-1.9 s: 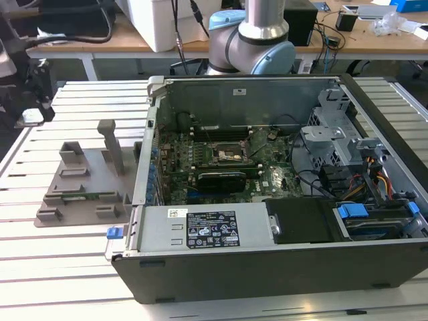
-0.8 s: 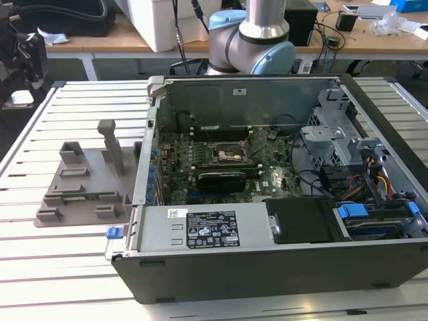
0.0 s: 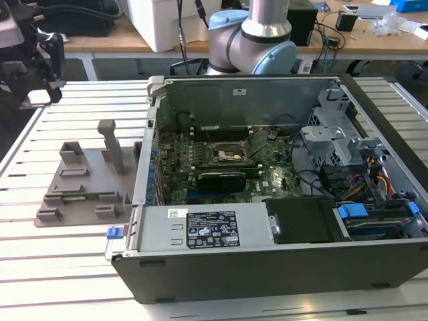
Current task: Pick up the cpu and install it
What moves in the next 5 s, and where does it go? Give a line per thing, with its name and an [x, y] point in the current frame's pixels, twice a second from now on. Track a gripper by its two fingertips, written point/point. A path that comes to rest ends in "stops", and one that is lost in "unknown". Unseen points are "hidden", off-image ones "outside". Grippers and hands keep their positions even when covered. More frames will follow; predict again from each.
silver square CPU: [37, 98] [58, 98] [79, 98] [99, 97] [121, 97] [145, 96] [163, 96] [181, 96] [203, 95] [217, 95] [233, 96]
gripper: [55, 101]/[27, 103] [74, 101]/[46, 102] [102, 100]/[74, 102] [121, 100]/[93, 101] [138, 100]/[110, 101] [157, 99]/[130, 101] [180, 99]/[153, 100] [198, 99]/[172, 100] [218, 98]/[192, 100] [233, 98]/[207, 100] [250, 98]/[225, 99]

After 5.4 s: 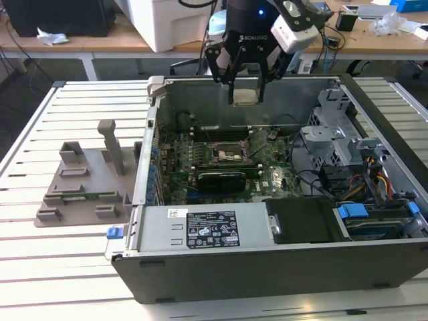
silver square CPU: [245, 97] [244, 103] [243, 108] [242, 113] [240, 115] [240, 117] [239, 118] [238, 120] stops
gripper: [257, 101]/[232, 102] [255, 107]/[231, 108] [254, 110]/[230, 111] [252, 116]/[230, 117] [250, 118]/[228, 119] [249, 118]/[228, 119] [248, 120]/[227, 121] [247, 122]/[226, 123] stops

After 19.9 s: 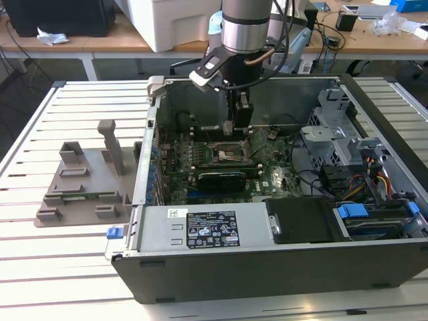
silver square CPU: [233, 128] [232, 131] [232, 134] [231, 136] [231, 137] [231, 139] [231, 142] [230, 145] [230, 148] stops
gripper: [236, 137]/[233, 124] [236, 140]/[232, 127] [235, 145]/[232, 131] [234, 146]/[231, 133] [234, 147]/[231, 134] [234, 149]/[230, 136] [233, 154]/[230, 141] [231, 157]/[228, 144] [230, 158]/[228, 145] stops

